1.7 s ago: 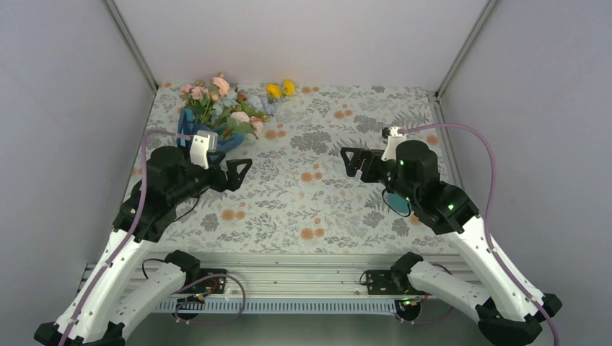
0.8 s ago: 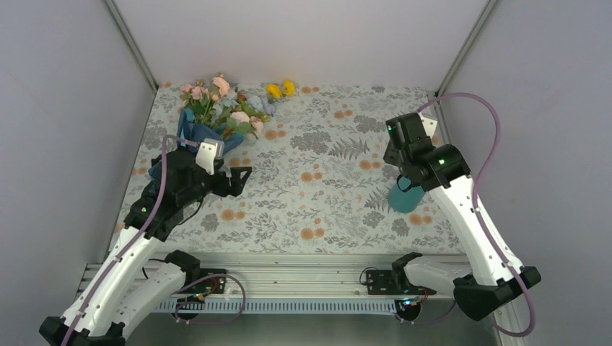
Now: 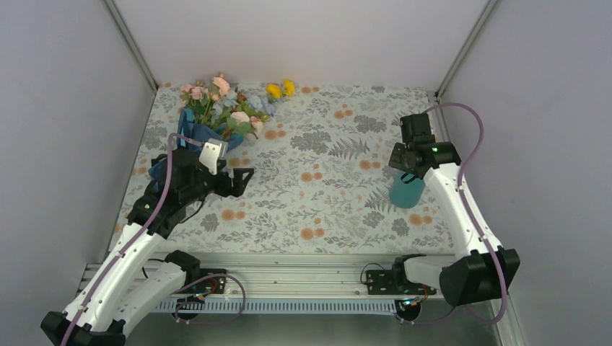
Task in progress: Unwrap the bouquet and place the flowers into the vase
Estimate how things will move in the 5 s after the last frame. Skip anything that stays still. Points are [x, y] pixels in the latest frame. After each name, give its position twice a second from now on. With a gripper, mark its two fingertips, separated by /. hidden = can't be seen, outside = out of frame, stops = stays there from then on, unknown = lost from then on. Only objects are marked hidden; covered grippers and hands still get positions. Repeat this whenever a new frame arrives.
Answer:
teal vase: [408, 184] [393, 162] [377, 139] [370, 130] stops
bunch of flowers: [230, 106] [230, 106] [230, 106] [230, 106] [230, 106] [230, 106] [233, 107] [239, 110] stops
blue wrapping paper: [190, 157] [190, 157] [190, 157] [190, 157] [190, 157] [190, 157] [200, 161] [228, 172] [238, 177] stops
black ribbon: [187, 166] [187, 166] [187, 166] [187, 166] [187, 166] [187, 166] [199, 169] [231, 177] [243, 182] stops
robot's left gripper: [226, 162]/[253, 171] [221, 161]/[249, 167] [214, 163]/[244, 166] [187, 154]/[218, 146] [139, 141]/[161, 119] [150, 142]/[171, 124] [181, 151]/[199, 134] [223, 164]/[243, 150] [226, 163]/[246, 149] [212, 173]/[228, 159] [215, 174]/[228, 162]
robot's right gripper: [405, 159]/[408, 160] [390, 124]/[393, 124] [367, 114]/[370, 115] [360, 108]/[375, 110] [359, 93]/[390, 96] [350, 106]/[380, 106] [345, 120]/[373, 119] [321, 136]/[343, 127] [277, 162]/[288, 146] [248, 177]/[250, 167] [240, 171]/[241, 162]

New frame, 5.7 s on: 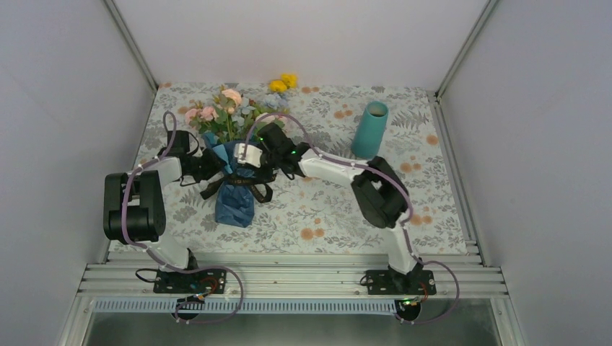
blue wrapping paper: [237, 177] [244, 177] [245, 177] [250, 178] [249, 178] [249, 178] [249, 178] [249, 178] [254, 178] [260, 178] [260, 183]
black ribbon: [243, 184] [254, 176] [268, 160] [284, 164] [282, 178] [281, 185] [281, 185] [282, 185] [285, 183] stops
robot's left gripper: [221, 168]/[226, 163] [227, 166]/[228, 165] [229, 166]/[229, 166] [222, 157]/[229, 153] [224, 161]/[233, 155] [219, 168]/[227, 161] [225, 172]/[233, 164] [227, 171]/[233, 165] [232, 173]/[239, 167] [236, 174]/[240, 170] [233, 177]/[237, 174]
robot's right gripper: [245, 167]/[245, 166] [277, 153]/[277, 152] [325, 112]/[327, 111] [351, 110]/[353, 110] [291, 158]/[303, 149] [258, 186]/[260, 179] [244, 184]/[246, 176] [246, 179]/[246, 178] [249, 175]/[250, 173] [258, 175]/[259, 174] [258, 173]/[261, 168]

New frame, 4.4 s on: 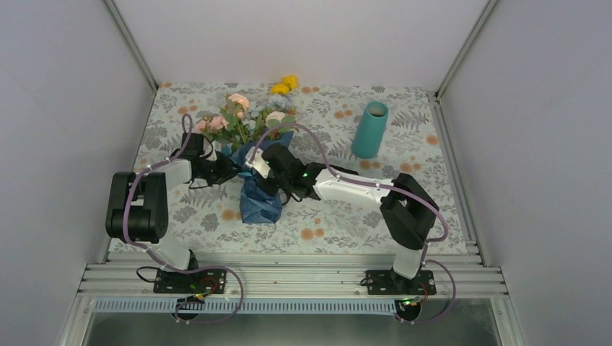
robot's right gripper: [257, 174]/[257, 173] [261, 171]/[262, 170] [252, 186]/[254, 177] [250, 188]/[251, 178] [251, 193]/[251, 182] [251, 191]/[250, 183] [248, 186]/[248, 185] [246, 167]/[246, 166] [250, 155]/[253, 144] [253, 196]/[252, 183] [250, 183]/[250, 182]

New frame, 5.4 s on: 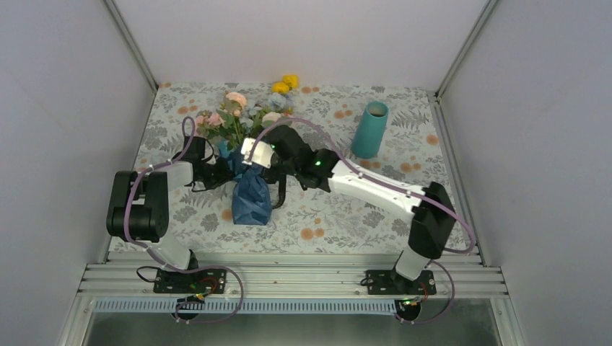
bunch of flowers: [250, 114] [250, 112] [250, 110] [251, 108] [255, 111] [258, 113] [259, 114] [261, 115] [262, 115] [262, 112] [257, 104]
blue wrapping paper: [252, 176] [252, 170] [251, 164] [252, 161] [263, 170] [273, 177] [274, 180] [275, 184] [275, 180] [272, 173] [263, 150]
black ribbon: [277, 182] [275, 180] [273, 179] [271, 177] [276, 169] [280, 163] [279, 167] [277, 171] [275, 166] [281, 162] [277, 132]
robot's left gripper: [233, 176]/[234, 175] [236, 164]/[236, 164] [230, 169]/[230, 169] [230, 166]/[230, 166] [223, 152]/[234, 147] [245, 151]/[256, 150] [259, 154]/[268, 154] [259, 150]/[259, 150] [256, 147]/[256, 147] [235, 136]/[235, 136] [239, 104]/[240, 104]
robot's right gripper: [258, 155]/[258, 154] [274, 142]/[275, 141] [252, 143]/[252, 142] [269, 153]/[270, 152] [261, 135]/[262, 134] [261, 132]/[262, 131] [262, 135]/[263, 135] [275, 172]/[283, 161] [272, 172]/[276, 165] [293, 130]/[294, 130] [299, 93]/[300, 92]

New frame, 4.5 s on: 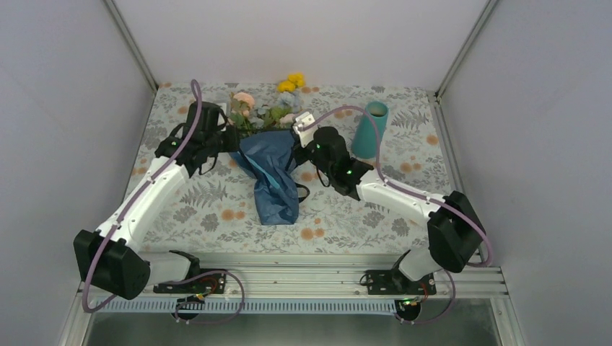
blue wrapping paper: [272, 173] [262, 148] [276, 162] [290, 176] [290, 179] [290, 183] [287, 181] [279, 176] [271, 179] stops
black ribbon: [282, 162] [276, 129] [284, 130] [292, 132] [293, 140] [293, 148] [295, 144] [319, 118] [371, 111] [394, 137] [399, 148]
robot's left gripper: [234, 134]/[234, 134] [240, 109]/[241, 109] [242, 136]/[249, 135] [240, 162]/[256, 157] [254, 171]/[268, 164] [253, 183]/[266, 174] [261, 186]/[265, 183] [250, 175]/[250, 174] [242, 168]/[242, 168] [236, 168]/[236, 168] [235, 166]/[235, 166]
robot's right gripper: [293, 129]/[293, 128] [299, 97]/[300, 96] [300, 81]/[300, 80] [286, 89]/[287, 88] [289, 116]/[289, 115] [290, 114]/[291, 114] [290, 110]/[291, 109] [351, 45]/[352, 44] [460, 1]/[462, 0] outside [482, 41]/[483, 40]

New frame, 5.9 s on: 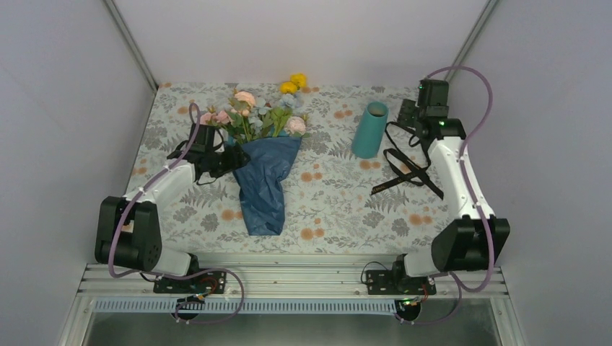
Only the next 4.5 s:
blue wrapping paper: [264, 180] [264, 180] [264, 180] [264, 180] [271, 176] [277, 179] [279, 179] [279, 179] [278, 180] [270, 181]
robot's left gripper: [233, 166]/[250, 158] [236, 172]/[253, 164] [213, 164]/[226, 153] [213, 172]/[226, 164] [248, 170]/[262, 166] [278, 173]/[294, 171] [284, 174]/[302, 172] [289, 177]/[293, 177] [242, 170]/[242, 169] [203, 205]/[203, 205]
robot's right gripper: [406, 108]/[429, 112] [324, 140]/[343, 136] [234, 192]/[252, 178] [256, 192]/[257, 192] [297, 179]/[298, 179] [313, 185]/[314, 185] [316, 186]/[317, 186] [317, 186]/[318, 186] [321, 185]/[321, 185] [326, 187]/[326, 187]

